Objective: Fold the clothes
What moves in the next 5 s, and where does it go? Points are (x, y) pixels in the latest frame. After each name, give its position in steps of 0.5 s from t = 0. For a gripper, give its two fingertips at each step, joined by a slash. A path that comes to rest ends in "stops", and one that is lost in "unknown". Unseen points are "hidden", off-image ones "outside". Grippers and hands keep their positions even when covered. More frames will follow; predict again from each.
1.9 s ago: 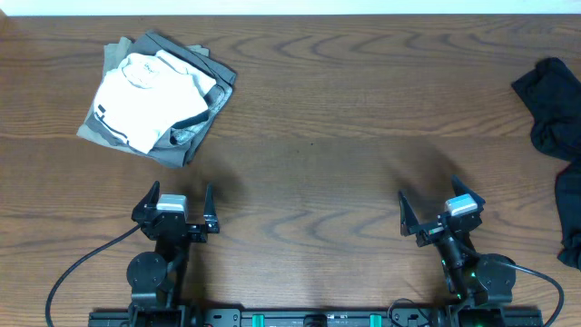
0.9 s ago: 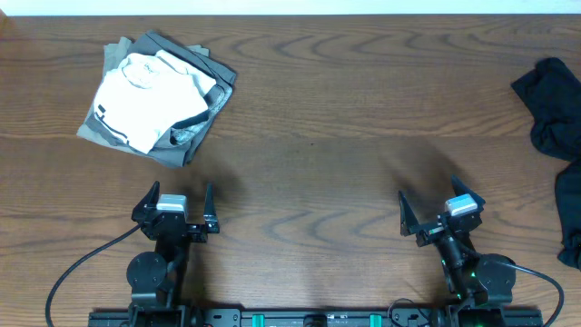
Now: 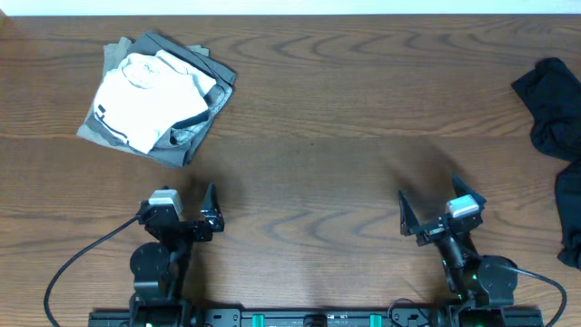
black polo shirt: (565, 144) (565, 144) (565, 144) (565, 144) (565, 144) (564, 143) (564, 142) (564, 142) (564, 142) (550, 125) (486, 123)
robot's left gripper: (170, 189)/(213, 186) (158, 169)/(203, 162) (185, 143)/(226, 133) (193, 141)/(233, 132) (213, 141)/(254, 140) (217, 142)/(258, 141) (217, 142)/(258, 141) (217, 143)/(258, 142) (217, 145)/(258, 144) (220, 143)/(260, 142) (205, 125)/(250, 128)
robot's right gripper: (400, 191)/(448, 174) (408, 179)/(460, 162) (408, 126)/(452, 122) (422, 103)/(464, 109) (524, 69)/(555, 89) (533, 91)/(554, 111) (533, 92)/(542, 101) (539, 76)/(556, 94) (543, 90)/(543, 91) (559, 45)/(559, 45) (485, 29)/(485, 29)

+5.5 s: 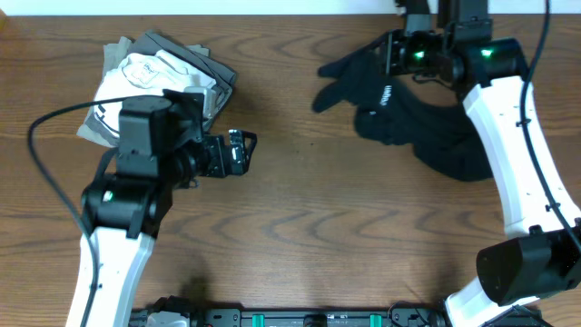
black polo shirt: (421, 120) (421, 124) (421, 128) (421, 131) (426, 112) (438, 98) (443, 97) stops
robot's left gripper: (212, 137)/(255, 138) (219, 140)/(260, 139) (219, 140)/(260, 139) (219, 142)/(260, 141) (219, 143)/(260, 142) (219, 143)/(260, 142) (237, 146)/(278, 148) (315, 131)/(349, 135) (350, 141)/(377, 131) (367, 139)/(382, 133) (371, 139)/(373, 139)
robot's right gripper: (364, 52)/(364, 52) (329, 90)/(333, 88) (435, 61)/(466, 66) (467, 107)/(487, 117) (497, 68)/(497, 68) (554, 21)/(559, 22) (518, 57)/(543, 66) (464, 73)/(483, 80) (470, 80)/(490, 90) stops

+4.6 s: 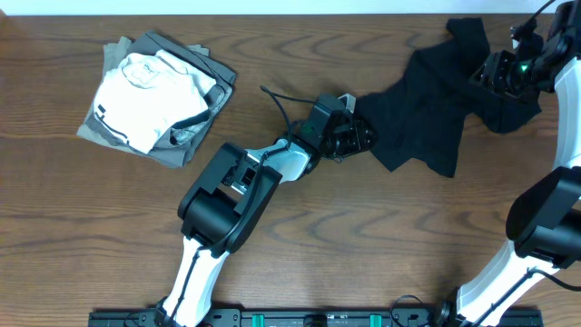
black polo shirt: (445, 98) (445, 98) (445, 98) (442, 100) (425, 107) (396, 113) (368, 120) (368, 120) (368, 120) (362, 117) (349, 120)
robot's left gripper: (368, 138)/(378, 135) (367, 146)/(376, 143) (364, 144)/(380, 134) (371, 138)/(374, 138) (287, 117)/(288, 117) (237, 111)/(262, 110) (258, 141)/(281, 147) (251, 145)/(267, 148) (258, 142)/(259, 143) (246, 132)/(247, 133) (219, 138)/(220, 138)
robot's right gripper: (471, 81)/(490, 90) (471, 81)/(490, 90) (471, 81)/(490, 90) (471, 82)/(489, 91) (470, 85)/(488, 93) (461, 85)/(482, 94) (457, 87)/(480, 96) (457, 91)/(479, 100) (456, 90)/(481, 99) (441, 122)/(463, 130) (427, 138)/(443, 146)

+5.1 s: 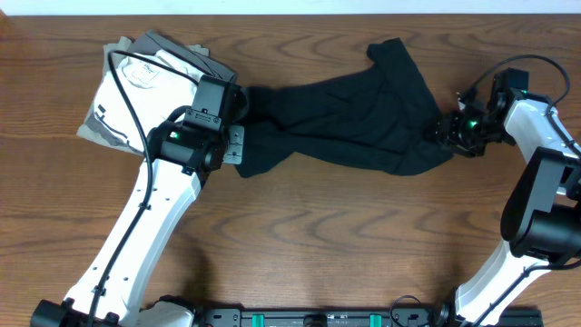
black polo shirt: (348, 120) (344, 121) (340, 121) (337, 122) (336, 122) (335, 122) (333, 122) (332, 122) (329, 119) (327, 116) (334, 122)
robot's left gripper: (215, 138)/(216, 138) (201, 136)/(203, 136) stops
robot's right gripper: (423, 138)/(439, 146) (388, 151)/(403, 156) (387, 158)/(399, 161) (381, 158)/(387, 159) (387, 153)/(397, 154) (384, 159)/(386, 159) (374, 160)/(386, 162) (388, 164)/(388, 164) (428, 130)/(428, 130) (414, 118)/(414, 118) (418, 141)/(422, 141)

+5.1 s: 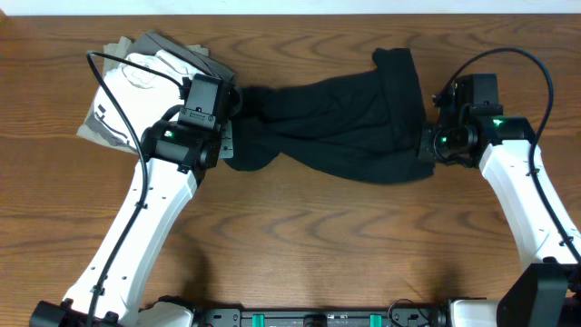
black polo shirt: (336, 124) (336, 125) (335, 125) (336, 124) (342, 119) (347, 113) (364, 131) (370, 145) (370, 142) (334, 140) (363, 184)
robot's left gripper: (200, 135)/(201, 135) (200, 135)/(201, 135) (200, 135)/(201, 135) (200, 136)/(201, 136) (200, 136)/(201, 136) (195, 133)/(197, 133) (192, 112)/(194, 112) (143, 99)/(145, 100) (192, 47)/(194, 48) (132, 62)/(134, 64) (136, 65)/(138, 66)
robot's right gripper: (416, 148)/(424, 150) (400, 161)/(420, 166) (400, 163)/(420, 170) (405, 168)/(408, 170) (432, 148)/(432, 148) (463, 133)/(463, 133) (579, 78)/(579, 78) outside outside outside outside

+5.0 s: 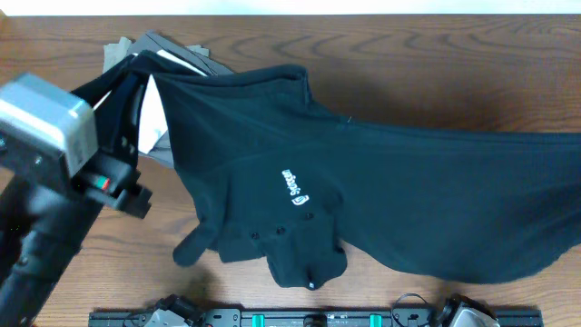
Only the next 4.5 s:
black polo shirt: (363, 184) (327, 178) (386, 159) (400, 151) (395, 155) (394, 156) (394, 156) (394, 156) (388, 157) (371, 158)
robot's left gripper: (136, 65)/(138, 66) (98, 112)/(100, 113) (195, 1)/(197, 2) (268, 11)/(276, 15) (211, 9)/(257, 24) (212, 92)/(258, 100) (256, 164)/(284, 171) (273, 165)/(296, 178) (281, 172)/(281, 172) (237, 170)/(239, 170)
robot's right gripper: outside outside outside (567, 48)/(579, 55) (545, 68)/(570, 83) (518, 110)/(543, 125) (488, 153)/(509, 166) (483, 160)/(503, 172) (482, 159)/(502, 171) (483, 153)/(506, 167)

